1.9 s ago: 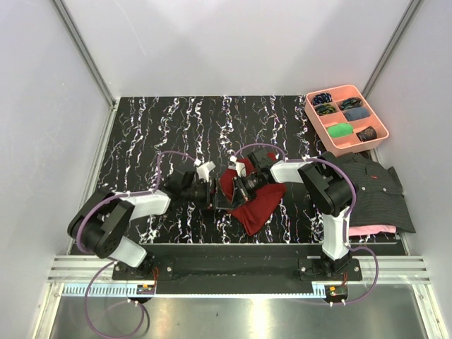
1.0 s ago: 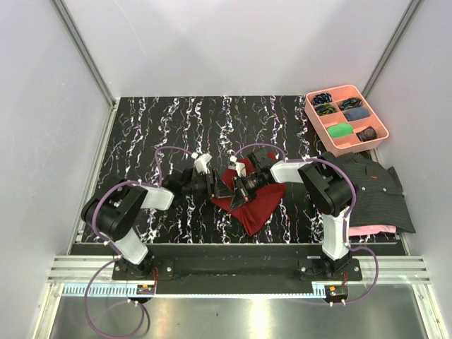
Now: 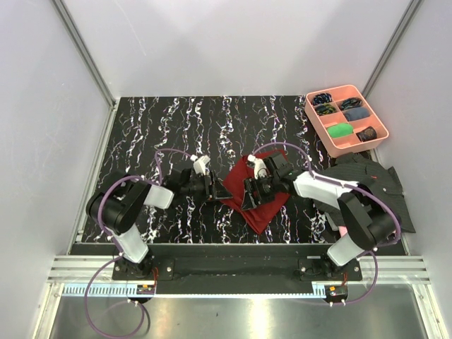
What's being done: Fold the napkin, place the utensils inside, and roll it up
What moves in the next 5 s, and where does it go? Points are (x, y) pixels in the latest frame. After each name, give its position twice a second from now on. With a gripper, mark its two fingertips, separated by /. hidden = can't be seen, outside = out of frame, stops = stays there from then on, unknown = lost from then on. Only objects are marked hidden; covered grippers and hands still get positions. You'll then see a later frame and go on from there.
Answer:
red cloth napkin: (258, 189) (258, 189) (258, 189) (258, 189) (259, 189) (259, 189) (259, 189) (259, 189) (257, 192) (251, 197) (251, 198)
left gripper: (232, 198)/(230, 192) (220, 199)/(218, 193) (218, 198)/(215, 193) (219, 196)/(217, 192) (219, 196)/(216, 191) (217, 197)/(216, 192) (217, 198)/(215, 194) (216, 198)/(215, 195) (216, 194)/(214, 190) (214, 189)/(212, 183) (216, 199)/(214, 193)
right gripper: (241, 205)/(244, 210) (236, 201)/(245, 205) (231, 201)/(241, 207) (226, 203)/(235, 213) (220, 206)/(231, 218) (215, 208)/(229, 222) (215, 208)/(229, 222) (219, 211)/(231, 223) (227, 212)/(234, 218) (229, 214)/(232, 216) (228, 217)/(230, 219)

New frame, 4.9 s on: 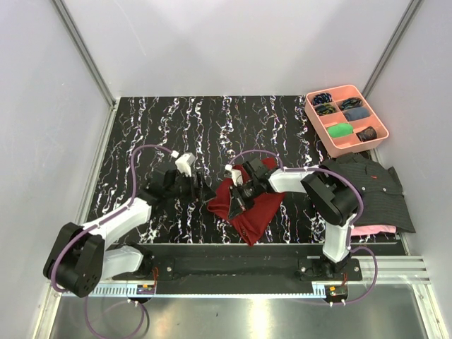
left gripper: (216, 197)/(213, 191) (218, 205)/(217, 200) (218, 210)/(220, 206) (215, 207)/(217, 204) (216, 207)/(218, 205) (216, 206)/(217, 205) (214, 205)/(215, 204) (213, 203)/(213, 200) (214, 195)/(212, 190) (220, 199)/(217, 193) (219, 202)/(220, 199)
right gripper: (228, 218)/(230, 220) (229, 216)/(231, 218) (229, 214)/(231, 216) (226, 209)/(229, 213) (230, 205)/(240, 215) (229, 211)/(241, 222) (228, 220)/(239, 231) (229, 225)/(239, 235) (240, 216)/(244, 220) (237, 218)/(239, 220) (236, 218)/(238, 220)

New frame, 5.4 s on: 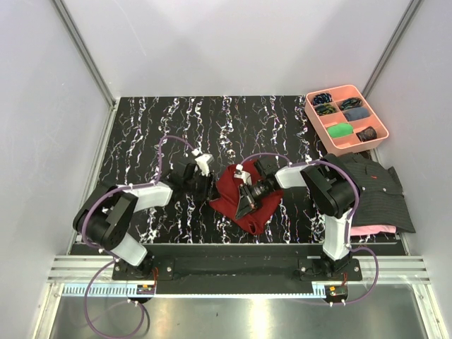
left gripper: (219, 199)/(220, 196) (217, 197)/(218, 195) (217, 197)/(218, 195) (217, 197)/(218, 195) (219, 197)/(219, 195) (218, 198)/(220, 196) (218, 198)/(220, 196) (218, 198)/(220, 196) (215, 199)/(217, 196) (211, 200)/(212, 195) (209, 200)/(209, 194)
right gripper: (235, 217)/(237, 219) (234, 210)/(240, 211) (234, 200)/(246, 204) (236, 215)/(241, 227) (245, 212)/(247, 221) (246, 203)/(249, 211) (230, 203)/(240, 214) (224, 208)/(236, 219) (225, 211)/(233, 218) (225, 214)/(230, 218) (226, 217)/(230, 220)

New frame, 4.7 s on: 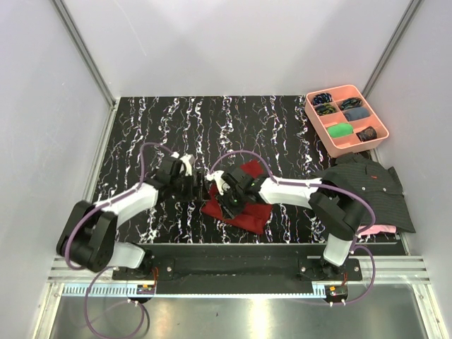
left gripper: (210, 200)/(210, 194) (213, 200)/(212, 193) (230, 199)/(226, 192) (231, 206)/(228, 200) (227, 209)/(225, 204) (223, 209)/(223, 206) (220, 208)/(221, 206) (220, 207)/(221, 205) (219, 207)/(220, 205) stops
right gripper: (224, 215)/(230, 219) (227, 217)/(231, 220) (230, 217)/(232, 219) (232, 216)/(234, 218) (233, 215)/(235, 218) (232, 213)/(235, 215) (240, 198)/(250, 199) (244, 207)/(250, 214) (247, 217)/(249, 226) (245, 221)/(247, 231) (231, 209)/(241, 220)

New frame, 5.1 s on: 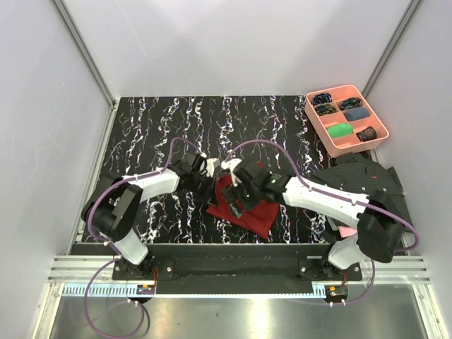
left gripper: (216, 206)/(218, 204) (216, 205)/(217, 203) (214, 204)/(215, 201) (212, 201)/(211, 196) (209, 198)/(207, 191) (220, 200)/(217, 194) (224, 202)/(221, 196) (223, 201)/(222, 197) (222, 200)/(222, 198) (221, 199)/(221, 197) (218, 197)/(218, 194)
right gripper: (229, 206)/(239, 218) (218, 214)/(232, 227) (218, 218)/(231, 228) (223, 218)/(231, 224) (227, 218)/(232, 220) (230, 216)/(233, 218) (232, 214)/(234, 216) (231, 212)/(233, 214) (231, 200)/(235, 204) (226, 207)/(239, 219) (227, 211)/(236, 220)

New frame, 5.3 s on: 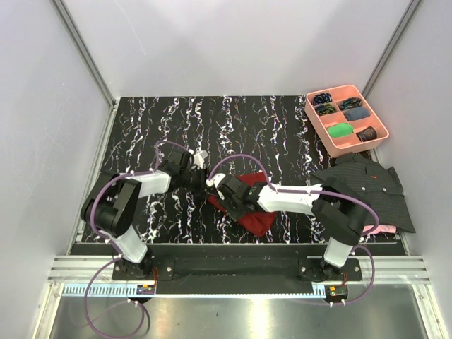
left gripper: (217, 196)/(217, 193) (214, 193)/(212, 188) (217, 193)/(214, 188) (222, 197)/(219, 192) (221, 196)/(220, 193) (220, 196)/(220, 194) (217, 196)/(218, 194) (216, 196)/(216, 194) (215, 196)/(216, 194) (214, 195)/(214, 192) (212, 192)/(210, 186)
right gripper: (227, 214)/(235, 221) (229, 217)/(234, 221) (230, 217)/(233, 219) (232, 214)/(234, 216) (230, 211)/(232, 214) (228, 195)/(240, 200) (214, 214)/(230, 229) (215, 217)/(231, 230) (220, 216)/(234, 227) (225, 216)/(236, 224) (230, 218)/(235, 221)

